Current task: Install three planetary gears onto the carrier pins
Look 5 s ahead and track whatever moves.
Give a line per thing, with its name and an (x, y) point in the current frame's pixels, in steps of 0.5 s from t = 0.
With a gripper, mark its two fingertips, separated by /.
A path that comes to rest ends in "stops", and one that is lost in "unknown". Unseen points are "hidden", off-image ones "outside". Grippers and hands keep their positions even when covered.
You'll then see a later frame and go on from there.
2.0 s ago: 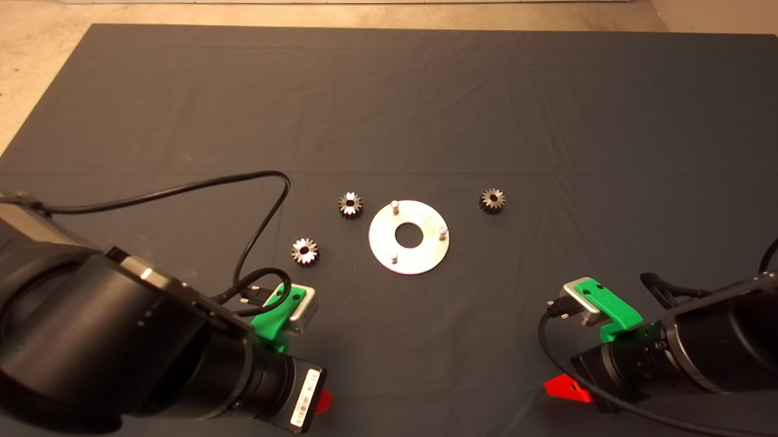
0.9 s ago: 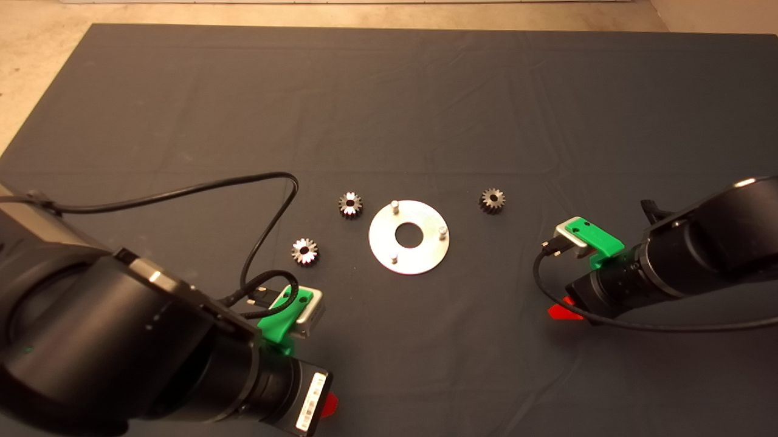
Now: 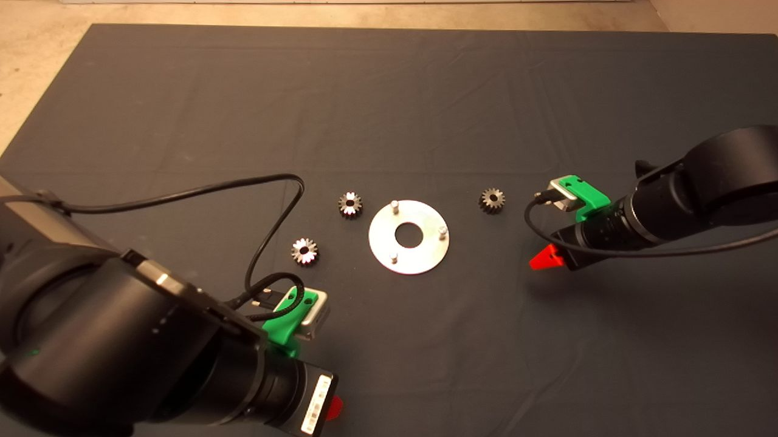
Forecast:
robot's right gripper: (535, 262)/(569, 250) (508, 241)/(540, 229) (500, 218)/(531, 206) (479, 211)/(509, 199) (480, 208)/(507, 197) (483, 211)/(505, 202) (487, 212)/(507, 204) (484, 208)/(503, 201) (485, 206)/(500, 200) (483, 199)/(497, 192) (474, 207)/(488, 198)

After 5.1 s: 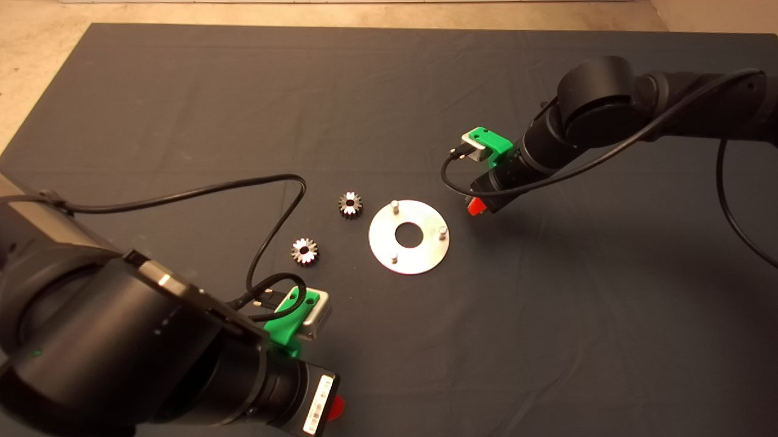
small steel gear: (479, 198) (479, 228) (467, 237) (457, 241) (450, 239) (447, 241) (446, 235) stops
robot's right gripper: (475, 209)/(488, 201) (476, 239)/(488, 227) (463, 245)/(475, 232) (451, 249)/(462, 235) (449, 247)/(460, 234) (448, 249)/(459, 237) (446, 243)/(457, 232) (435, 241)/(446, 229) (436, 240)/(447, 229) (439, 237)/(449, 225) (444, 237)/(454, 225)

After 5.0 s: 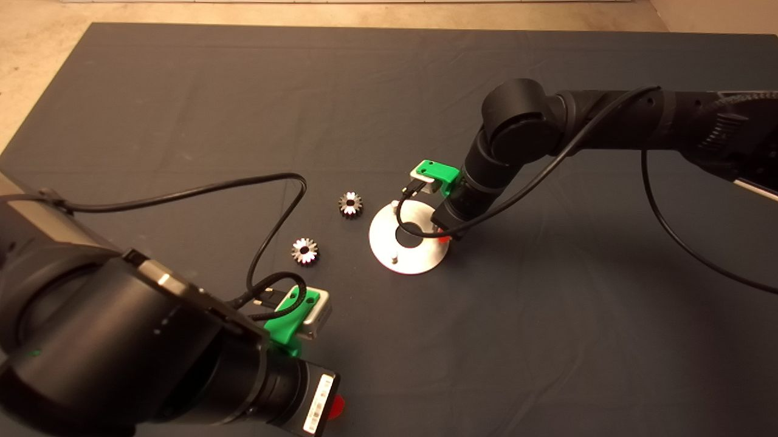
robot's left gripper: (287, 392)/(333, 407) (286, 392)/(333, 406) (286, 391)/(332, 406) (286, 391)/(332, 406) (286, 390)/(332, 405) (286, 390)/(332, 404) (286, 390)/(332, 404) (287, 389)/(333, 402) (293, 390)/(340, 403) (308, 386)/(353, 407) (304, 317)/(337, 342)
robot's right gripper: (444, 237)/(454, 225) (445, 237)/(455, 225) (443, 244)/(454, 232) (443, 244)/(453, 232) (444, 244)/(454, 231) (444, 247)/(457, 232) (447, 245)/(461, 229) (492, 203)/(508, 187) (664, 304)/(685, 288) (686, 340)/(713, 332) (681, 343)/(707, 334)

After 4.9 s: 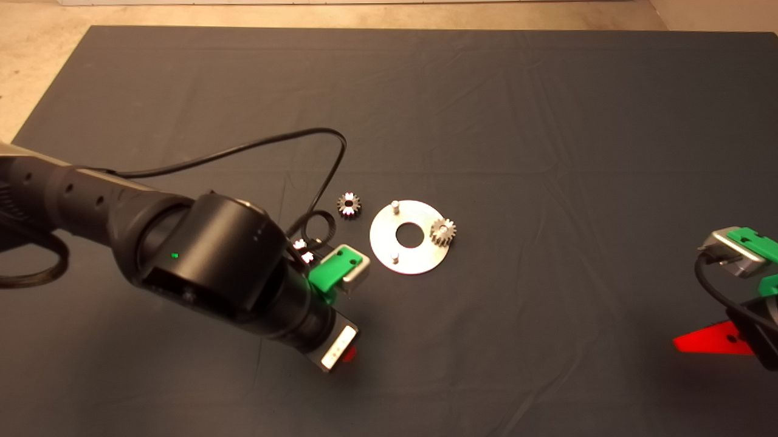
robot's left gripper: (310, 324)/(345, 349) (274, 282)/(306, 303) (268, 247)/(299, 267) (274, 244)/(305, 263) (284, 246)/(315, 263) (282, 245)/(312, 261) (286, 250)/(316, 263) (295, 249)/(320, 260) stops

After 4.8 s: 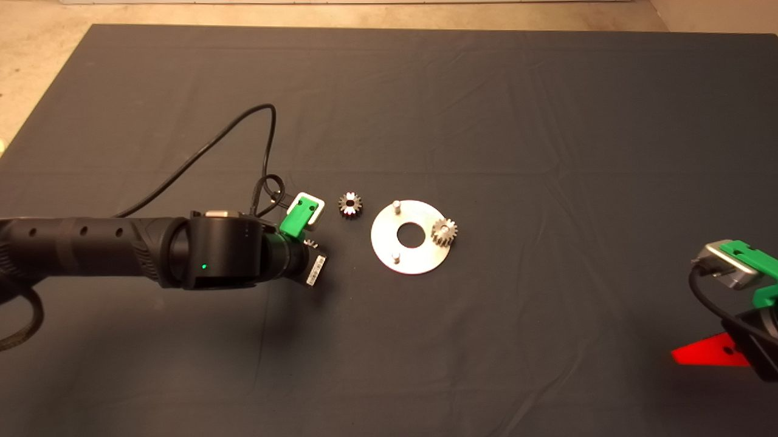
small steel gear: (308, 254) (308, 254) (314, 260) (323, 266) (359, 255) (376, 253) (391, 254) (395, 256) (399, 261) stops
robot's left gripper: (298, 253)/(317, 261) (299, 254)/(316, 260) (306, 260)/(320, 267) (321, 266)/(333, 273) (352, 254)/(363, 260) (385, 251)/(396, 257) (382, 248)/(393, 254) (387, 250)/(398, 255) (393, 255)/(404, 261) stops

